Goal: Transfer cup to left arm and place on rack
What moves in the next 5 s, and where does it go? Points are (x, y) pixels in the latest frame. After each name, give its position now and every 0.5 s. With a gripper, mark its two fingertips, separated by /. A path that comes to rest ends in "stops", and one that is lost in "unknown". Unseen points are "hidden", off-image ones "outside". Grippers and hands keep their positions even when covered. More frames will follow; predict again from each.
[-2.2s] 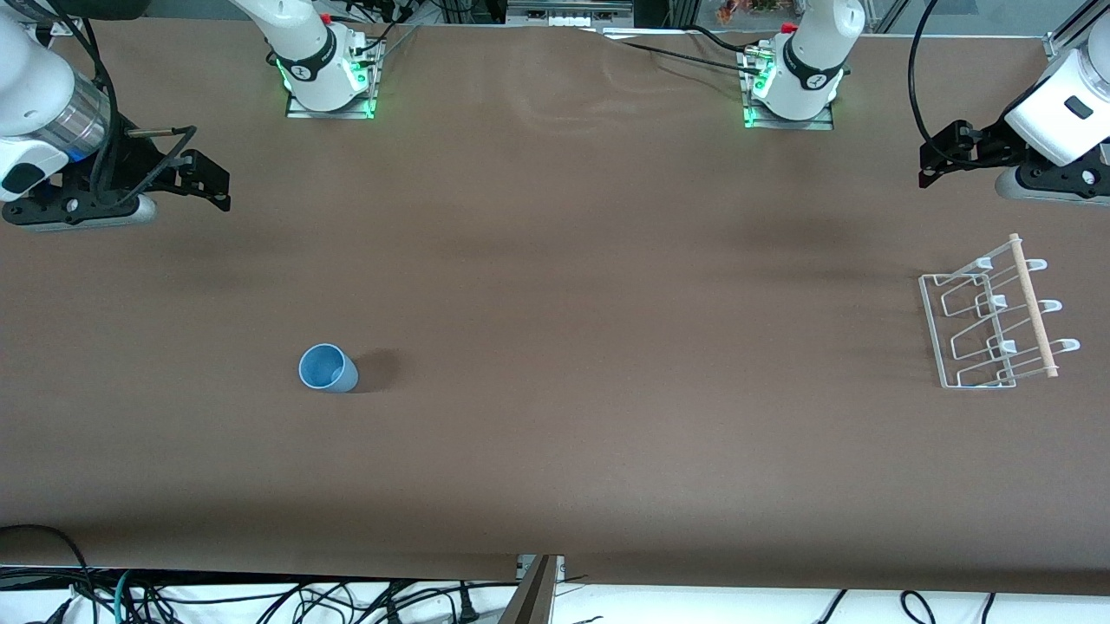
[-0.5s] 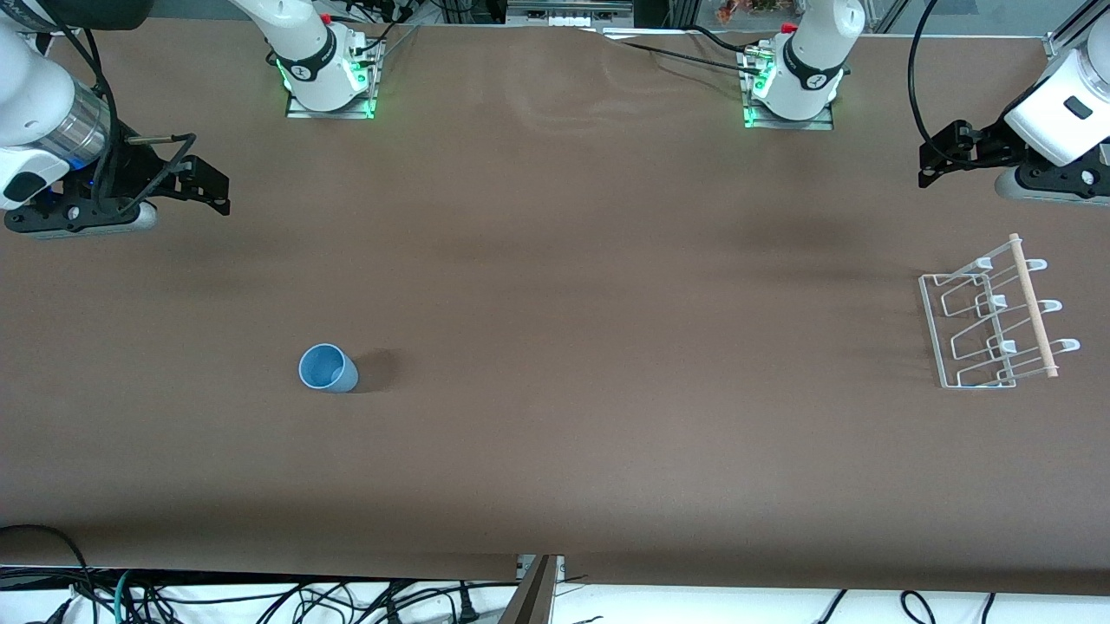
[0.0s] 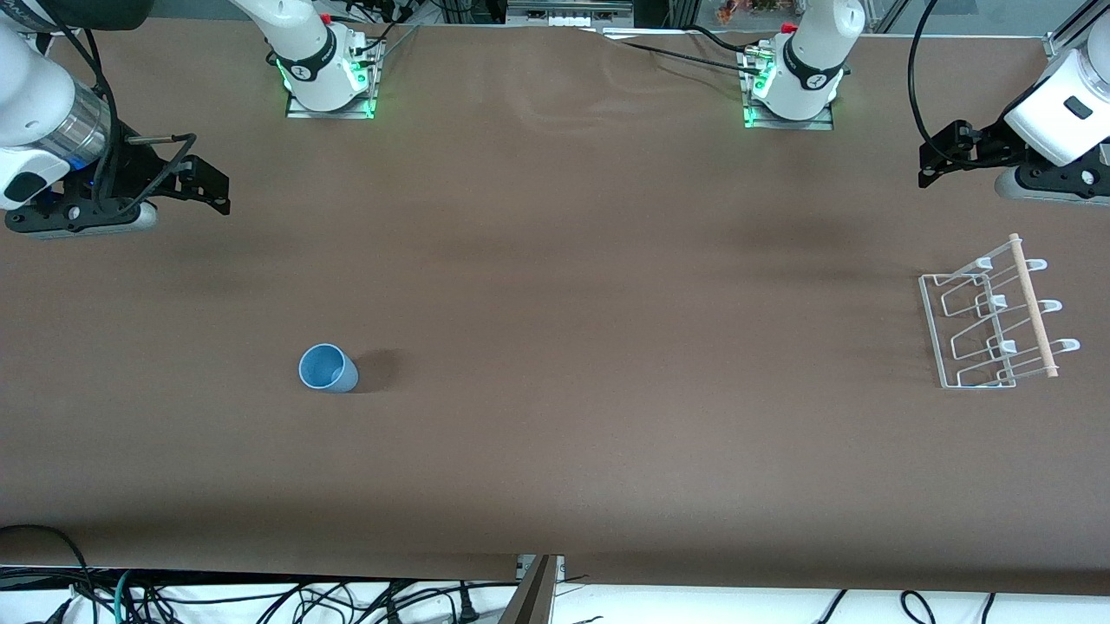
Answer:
robot's right gripper: (157, 215)/(224, 210) (159, 215)/(226, 210) (163, 211)/(230, 205) (164, 210)/(231, 204) (165, 210)/(231, 204) (179, 227)/(243, 221) (263, 319)/(315, 312) (260, 348)/(311, 342) (267, 372)/(318, 366) (283, 378)/(327, 372) (309, 377)/(317, 377)

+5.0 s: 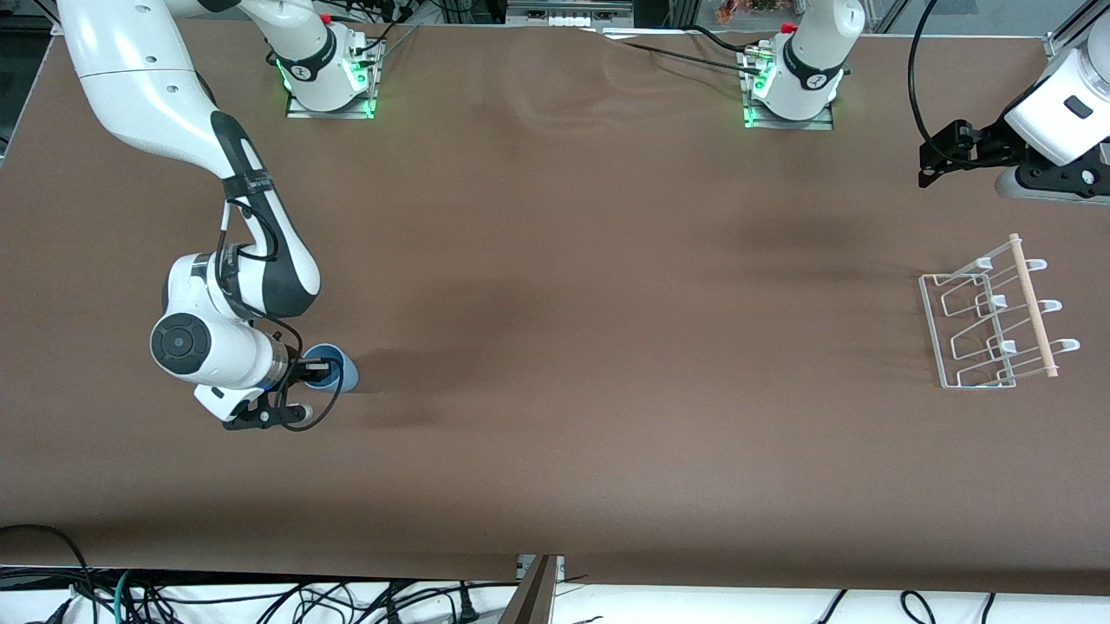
blue plastic cup: (330, 367) (384, 350) (470, 312) (586, 252) (692, 191) (706, 184) (704, 185) (699, 187) (698, 190) (703, 192) (724, 191)
robot's left gripper: (923, 181)/(996, 188) (923, 180)/(995, 187) (923, 180)/(995, 187) (885, 182)/(949, 194) (817, 191)/(864, 228) (778, 163)/(802, 222) (745, 162)/(754, 229) (702, 165)/(699, 232) (696, 173)/(692, 224) (698, 175)/(694, 226) (726, 168)/(723, 218)
robot's right gripper: (307, 377)/(317, 376) (355, 364)/(357, 364) (451, 312)/(453, 312) (564, 245)/(566, 246) (683, 177)/(685, 178) (686, 177)/(688, 178) (685, 179)/(688, 180) (684, 182)/(686, 183) (683, 184)/(685, 185) (669, 196)/(680, 202) (524, 238)/(553, 275)

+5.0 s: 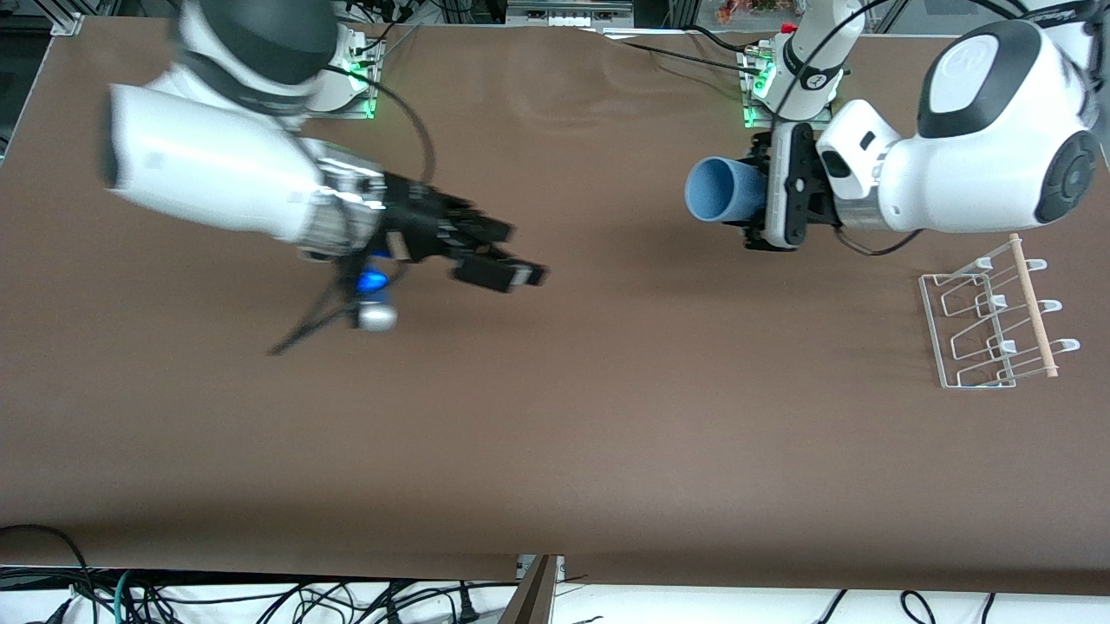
blue plastic cup: (725, 191) hidden hidden (932, 217) (997, 235) (1040, 241) (1031, 243) (1007, 256) (973, 275) (961, 283) (961, 283)
robot's left gripper: (731, 168)/(728, 219) (814, 190)/(824, 236) (895, 174)/(919, 214) (933, 205)/(963, 240) (1003, 202)/(1031, 236) (1040, 229)/(1063, 263) (1028, 231)/(1049, 264) (1029, 230)/(1047, 264) (1022, 225)/(1046, 269) (996, 219)/(1039, 255) (924, 225)/(980, 248)
robot's right gripper: (511, 238)/(541, 276) (280, 227)/(317, 256) (188, 235)/(239, 261) (171, 217)/(229, 226) (159, 235)/(219, 238) (158, 235)/(220, 236) (153, 243)/(217, 243) stops

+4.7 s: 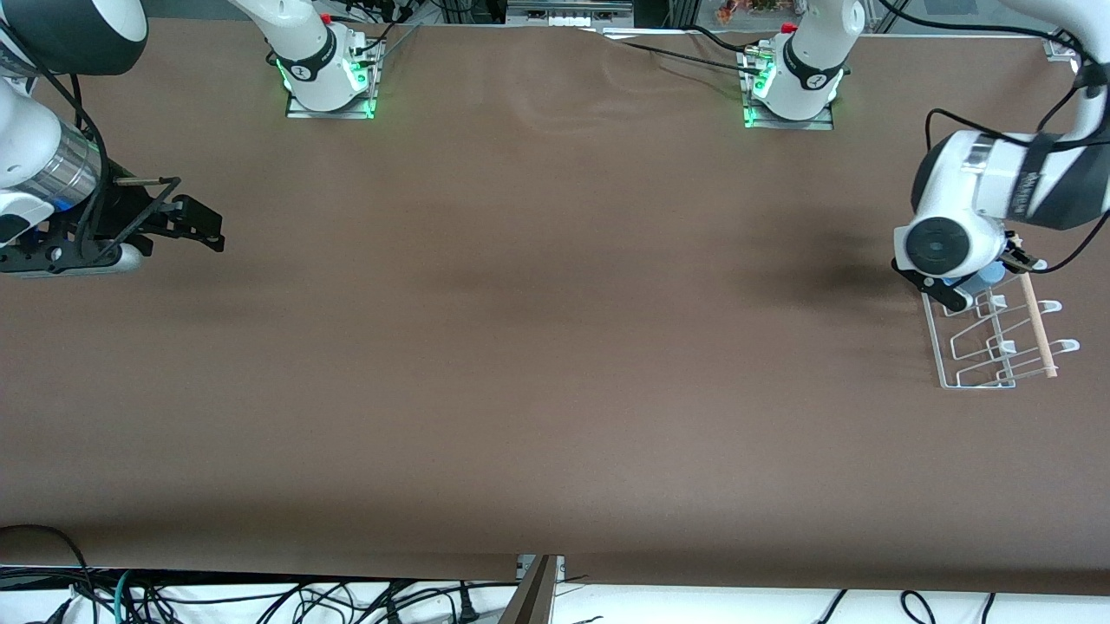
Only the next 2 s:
robot's left gripper: (963, 221)/(1013, 251) (917, 235)/(977, 258) (924, 258)/(996, 278) (905, 278)/(973, 288) (915, 253)/(985, 258)

